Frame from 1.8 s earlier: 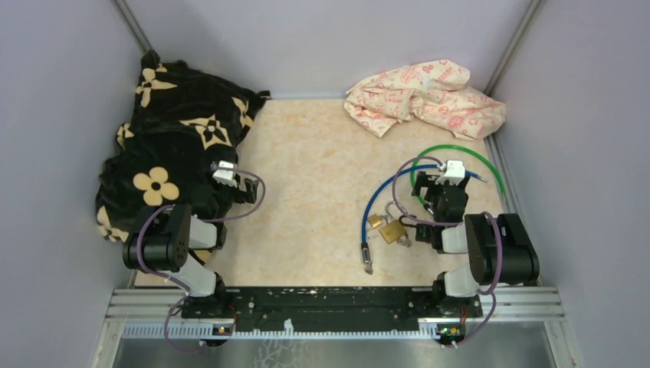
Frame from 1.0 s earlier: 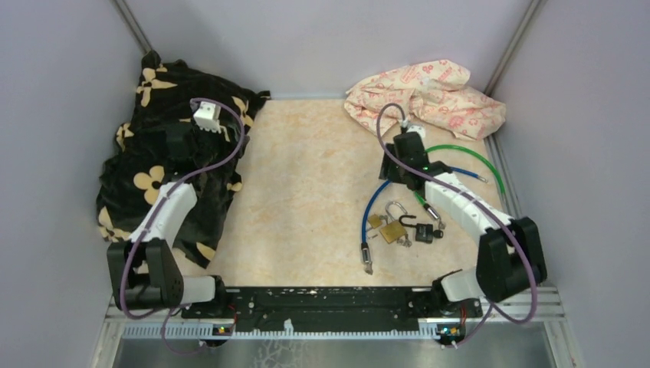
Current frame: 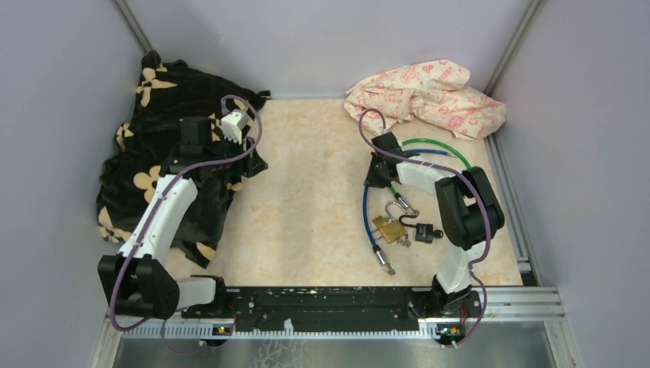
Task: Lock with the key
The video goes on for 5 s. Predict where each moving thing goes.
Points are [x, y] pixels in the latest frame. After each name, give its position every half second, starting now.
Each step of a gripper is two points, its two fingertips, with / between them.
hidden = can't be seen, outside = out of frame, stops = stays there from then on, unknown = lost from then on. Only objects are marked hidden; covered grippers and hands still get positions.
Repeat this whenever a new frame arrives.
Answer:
blue cable lock: [391, 197] [378, 170] [367, 154] [350, 165] [328, 181] [321, 188] [318, 184] [321, 174] [313, 165] [285, 145] [242, 167]
pair of small silver keys: [391, 271] [365, 244] [348, 226] [339, 225] [321, 229] [317, 234] [321, 240] [315, 224] [301, 221] [292, 199] [270, 186]
robot's left gripper: [254, 161]/[267, 165] [311, 198]/[321, 216] [339, 180]/[351, 196] [333, 188]/[333, 188] [300, 199]/[301, 200] [298, 210]/[299, 211] [297, 210]/[298, 212] [291, 207]/[301, 219] [288, 204]/[298, 215] [284, 199]/[284, 199] [230, 186]/[230, 186]
robot's right gripper: [367, 184]/[368, 184] [360, 155]/[361, 155] [354, 147]/[354, 147] [329, 157]/[339, 156] [356, 172]/[376, 157] [351, 180]/[362, 168] [354, 176]/[355, 176] [349, 148]/[350, 147] [342, 145]/[343, 145] [333, 135]/[334, 134] [256, 129]/[256, 126]

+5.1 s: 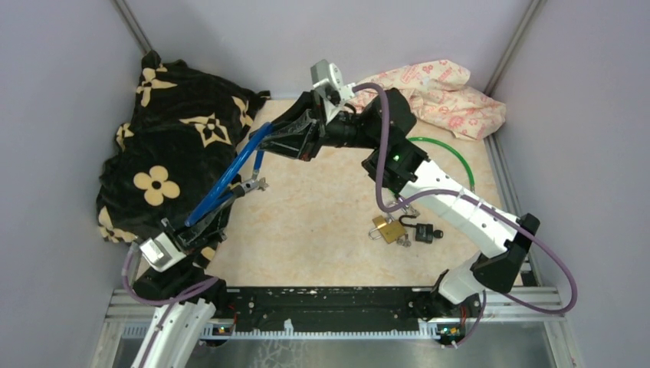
blue cable lock: [230, 178] [203, 176] [192, 177] [190, 177] [189, 175] [188, 175] [178, 180] [176, 180] [174, 175] [172, 170] [164, 166]
pair of small silver keys: [263, 184] [257, 183] [250, 185] [249, 187] [248, 189] [244, 183] [238, 185] [242, 185] [241, 186] [238, 188] [235, 189]
robot's left gripper: [231, 191]/[231, 191] [208, 186]/[208, 186] [207, 189]/[207, 189] [204, 190]/[204, 190] [204, 189]/[204, 189] [203, 188]/[203, 188] [198, 186]/[198, 186] [199, 188]/[199, 188] [203, 186]/[203, 186] stops
robot's right gripper: [248, 141]/[248, 139] [228, 148]/[228, 146] [218, 150]/[218, 148] [218, 148]/[218, 146] [213, 148]/[214, 146] [213, 148]/[213, 146] [210, 171]/[210, 157] [243, 194]/[235, 163] [228, 198]/[222, 182] [221, 197]/[220, 192] [218, 199]/[216, 192]

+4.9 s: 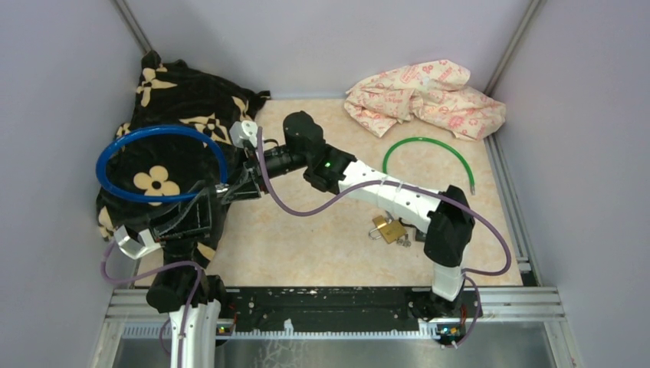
blue cable lock: [164, 166] [166, 168] [163, 174] [161, 170] [161, 170] [161, 170] [163, 167] [163, 167] [157, 176] [160, 181] [166, 184]
robot's right gripper: [219, 199]/[217, 192] [221, 204]/[215, 181] [217, 173]/[216, 169] [228, 194]/[223, 166] [245, 198]/[255, 171] [239, 191]/[244, 174] [234, 190]/[237, 180] [233, 188]/[235, 178] [231, 184]/[232, 177] [233, 198]/[232, 182] [242, 215]/[244, 186]

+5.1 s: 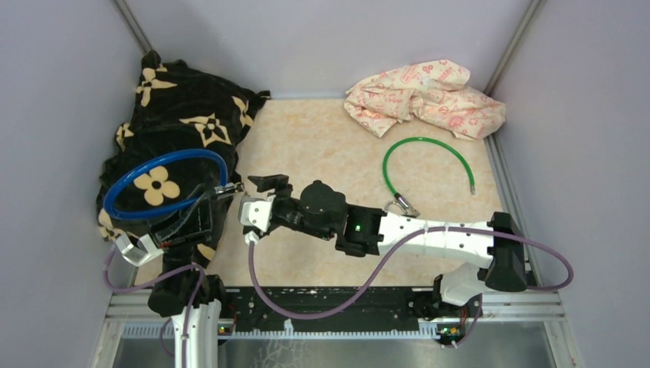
blue cable lock: [168, 185] [168, 184] [169, 184] [167, 189] [167, 189] [169, 185] [172, 178] [168, 181] [167, 190] [171, 187] [183, 193]
robot's right gripper: [242, 205]/[246, 179] [235, 199]/[239, 184] [233, 202]/[235, 194] [234, 198]/[236, 189] [236, 192]/[239, 182] [237, 191]/[240, 180] [237, 189]/[239, 181] [235, 187]/[235, 182] [237, 196]/[236, 190] [242, 211]/[234, 185] [262, 190]/[267, 163]

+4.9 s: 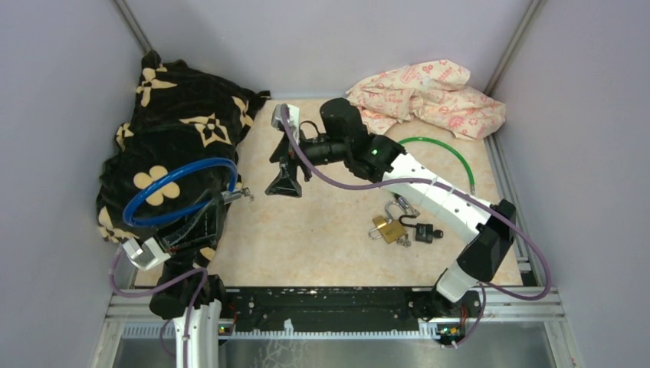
blue cable lock: [183, 193] [182, 194] [179, 196] [172, 171] [169, 152] [205, 186] [216, 179] [241, 183] [275, 197] [304, 208] [304, 208]
pair of small silver keys: [248, 194] [247, 193] [248, 195] [243, 193] [243, 186] [270, 186] [293, 178] [300, 184] [302, 197] [305, 208] [305, 208]
robot's left gripper: [210, 191]/[213, 195] [209, 191]/[213, 195] [209, 192]/[212, 195] [204, 187]/[207, 190] [206, 175]/[207, 177] [207, 175]/[208, 177] [209, 173]/[209, 173] [269, 201]/[269, 201] [285, 215]/[297, 208] [262, 214]/[278, 203] [250, 201]/[264, 191]
robot's right gripper: [264, 192]/[268, 162] [249, 190]/[250, 174] [243, 199]/[242, 193] [237, 194]/[237, 193] [237, 184]/[237, 183] [270, 184]/[270, 184] [291, 183]/[292, 183] [328, 174]/[328, 173] [311, 201]/[311, 201] [304, 195]/[317, 187] [373, 173]/[394, 171]

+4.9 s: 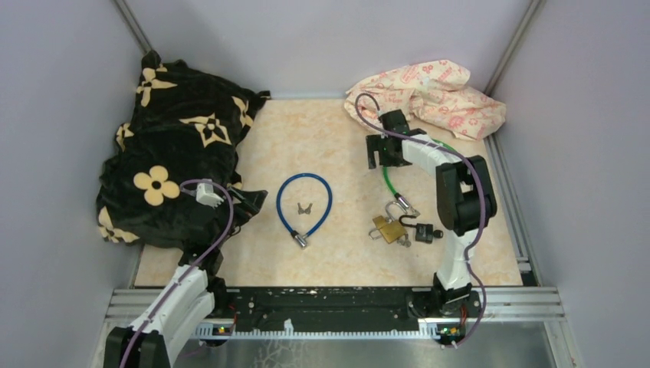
green cable lock: [425, 168] [422, 168] [349, 146] [301, 141] [279, 145] [272, 144] [226, 142] [257, 145] [269, 146] [273, 155] [274, 157]
green cable lock's keys: [414, 212] [414, 212] hidden hidden hidden [291, 197] [271, 185] [283, 198] [281, 201] stops
robot's left gripper: [251, 202]/[265, 191] [254, 200]/[267, 191] [274, 194]/[285, 196] [275, 183]/[287, 189] [267, 175]/[278, 178] [268, 175]/[269, 175] [244, 171]/[245, 172] [258, 185]/[259, 187] stops
robot's right gripper: [371, 168]/[394, 165] [379, 172]/[380, 172] [323, 148]/[324, 148] [268, 161]/[269, 161] [255, 168]/[256, 168] [247, 178]/[258, 162] [283, 156]/[299, 135] [275, 161]/[287, 145] [296, 157]/[310, 142] [314, 143]/[328, 130] [312, 170]/[321, 150]

